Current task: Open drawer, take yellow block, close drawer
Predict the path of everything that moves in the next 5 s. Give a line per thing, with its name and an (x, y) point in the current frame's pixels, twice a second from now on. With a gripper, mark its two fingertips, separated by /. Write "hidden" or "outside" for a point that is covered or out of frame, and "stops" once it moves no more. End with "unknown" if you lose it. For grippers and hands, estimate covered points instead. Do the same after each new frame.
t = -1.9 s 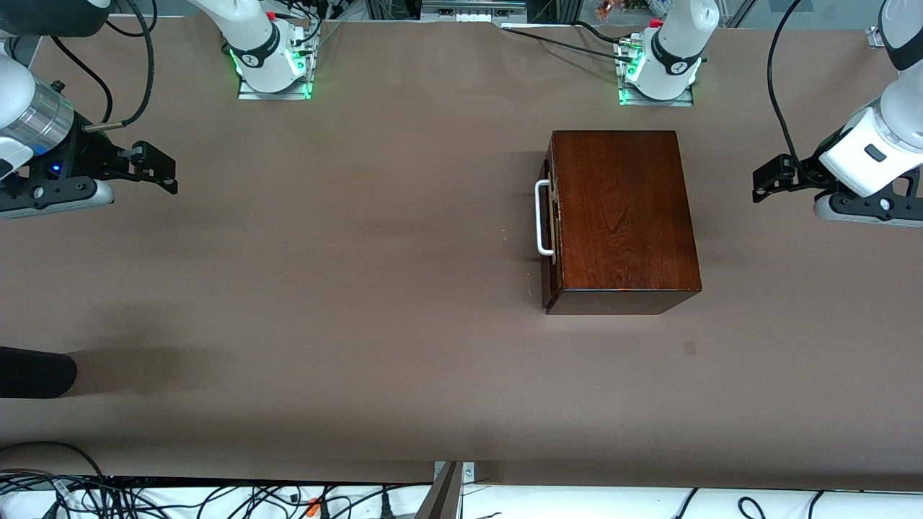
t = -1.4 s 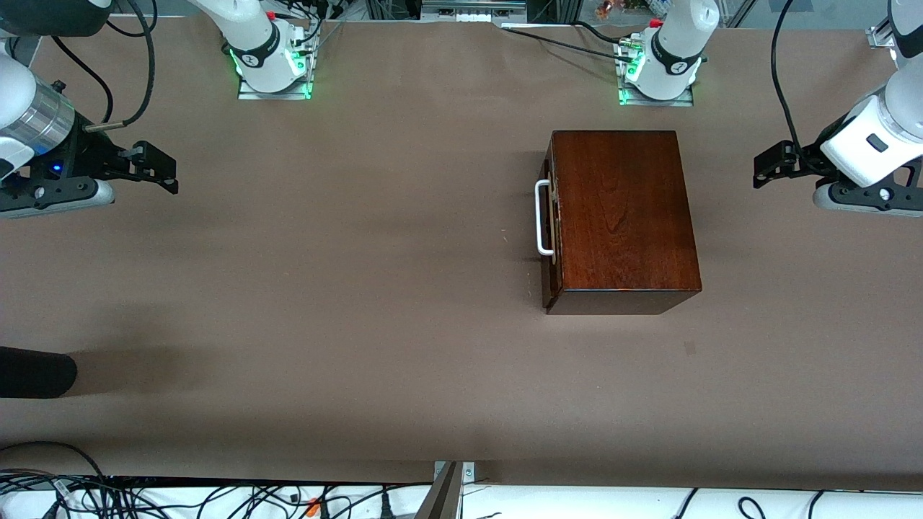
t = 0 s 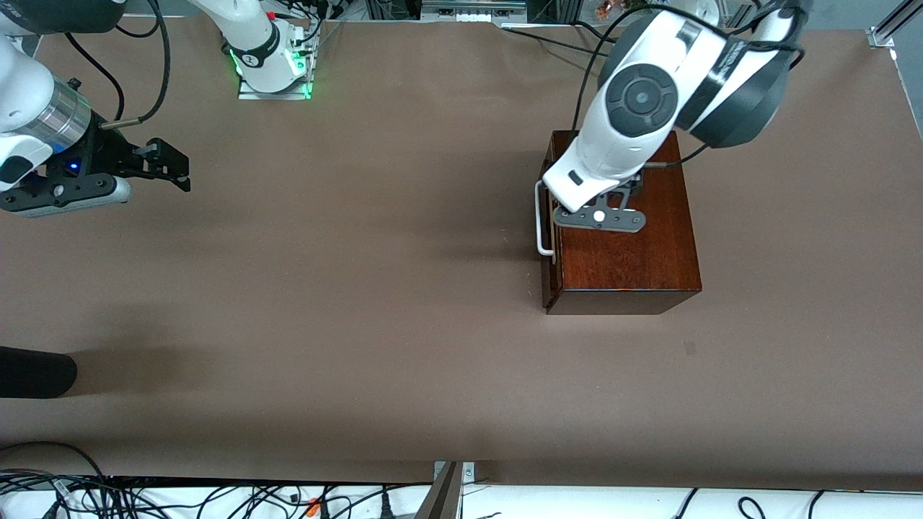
wooden drawer with white handle: (611, 219) (611, 219) (611, 219) (611, 219) (611, 219) (607, 219) (603, 219) (599, 219) (594, 219) (590, 219) (586, 219)
robot's left gripper: (559, 190)/(609, 193) (502, 203)/(548, 207) (493, 217)/(536, 217) (503, 229)/(545, 231) (505, 231)/(545, 232) (498, 231)/(538, 231) (486, 231)/(526, 230) (482, 230)/(522, 229) (477, 229)/(518, 229) (470, 228)/(511, 228) (467, 228)/(508, 228)

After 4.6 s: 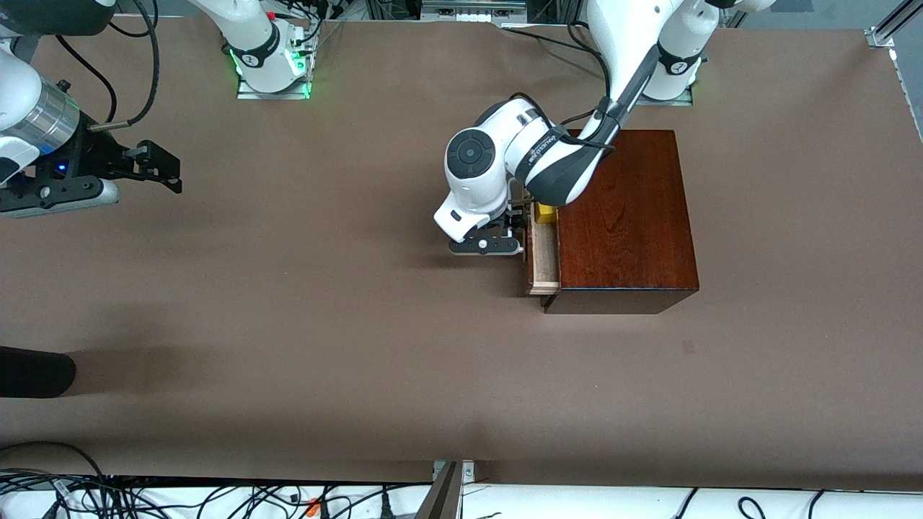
wooden drawer with white handle: (588, 219) (586, 219) (583, 219) (581, 219) (581, 219) (580, 219) (580, 219) (578, 219) (576, 219) (571, 219) (562, 219)
yellow block: (549, 211) (547, 210) (544, 209) (542, 209) (542, 209) (541, 209) (541, 209) (540, 208) (538, 208) (533, 208) (525, 209)
robot's left gripper: (470, 228)/(511, 228) (466, 228)/(507, 227) (465, 228)/(505, 227) (464, 228)/(504, 227) (463, 228)/(504, 227) (463, 227)/(504, 227) (463, 227)/(503, 226) (460, 210)/(500, 209) (460, 209)/(500, 207) (459, 210)/(498, 207) (444, 212)/(485, 210)

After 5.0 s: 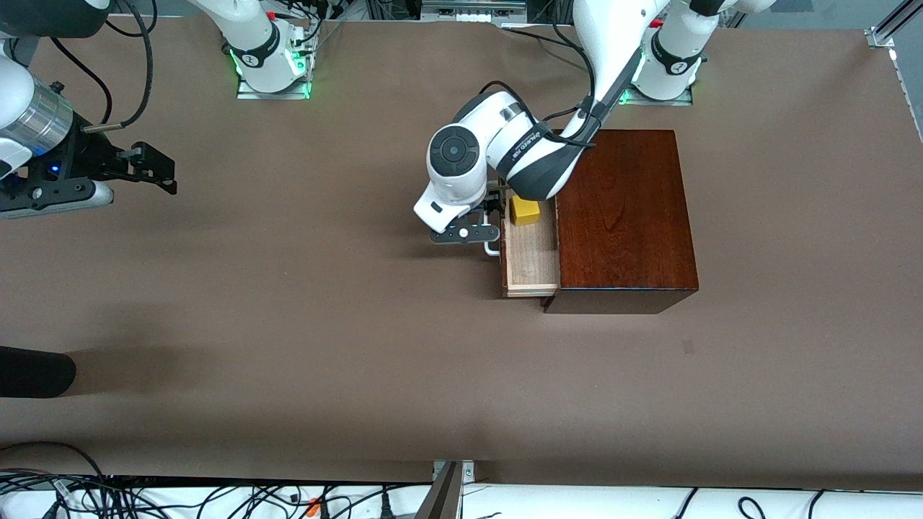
robot's left gripper: (445, 212)/(486, 209) (435, 213)/(476, 211) (460, 186)/(507, 186) (615, 176)/(673, 188) (730, 173)/(790, 184) (770, 177)/(830, 185) (764, 185)/(821, 189) (761, 188)/(819, 191) stops
robot's right gripper: (114, 198)/(172, 190) (114, 198)/(172, 190) (114, 197)/(172, 190) (136, 198)/(194, 187) (217, 192)/(272, 171) (367, 173)/(400, 133) (478, 195)/(487, 154) (512, 198)/(514, 159) (525, 195)/(524, 158) (523, 202)/(521, 167) (526, 211)/(524, 176)

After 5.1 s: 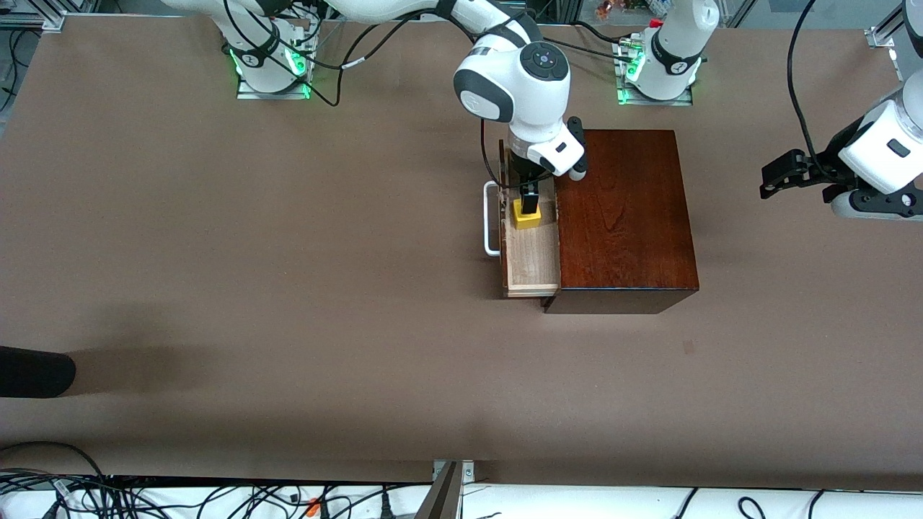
yellow block: (526, 213) (526, 213) (526, 213) (526, 213) (525, 210) (524, 197) (481, 200) (378, 229) (272, 254) (259, 260) (247, 266)
robot's left gripper: (764, 193)/(822, 196) (764, 193)/(822, 196) (764, 193)/(822, 196) (764, 193)/(822, 196) (764, 193)/(823, 196) (765, 193)/(823, 196) (765, 193)/(824, 196) (766, 193)/(824, 196) (766, 193)/(824, 196) (712, 189)/(767, 199) (585, 176)/(618, 210)
robot's right gripper: (526, 211)/(524, 176) (526, 213)/(524, 177) (527, 216)/(526, 181) (528, 220)/(526, 185) (526, 223)/(525, 192) (522, 211)/(521, 191) (489, 196)/(495, 171) (360, 259)/(380, 233) (246, 255)/(272, 238) (224, 266)/(247, 258) (236, 266)/(258, 263)

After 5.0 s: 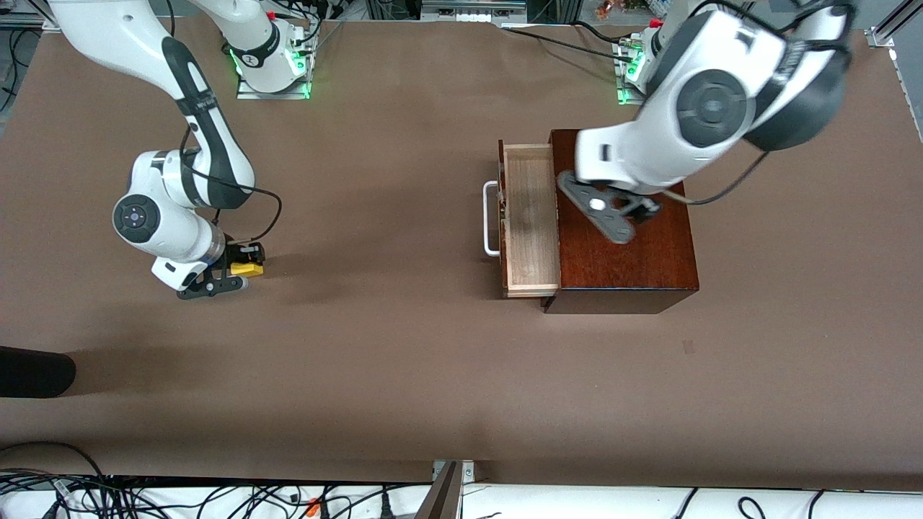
wooden drawer with white handle: (562, 219) (562, 219) (562, 219) (570, 219) (590, 219) (606, 219) stops
robot's left gripper: (592, 177)/(628, 210) (488, 196)/(490, 208) (472, 222)/(472, 224) (481, 227)/(481, 228) (503, 226)/(503, 227) (531, 234)/(531, 234) (529, 229)/(528, 239) (548, 182)/(570, 223) (707, 210)/(755, 244) (758, 201)/(820, 210) (773, 177)/(834, 178)
robot's right gripper: (235, 265)/(257, 261) (239, 279)/(260, 276) (229, 286)/(254, 283) (175, 271)/(219, 265) (118, 206)/(170, 197) (102, 200)/(158, 192) (94, 200)/(152, 192) (93, 201)/(151, 192) (96, 194)/(153, 185) stops

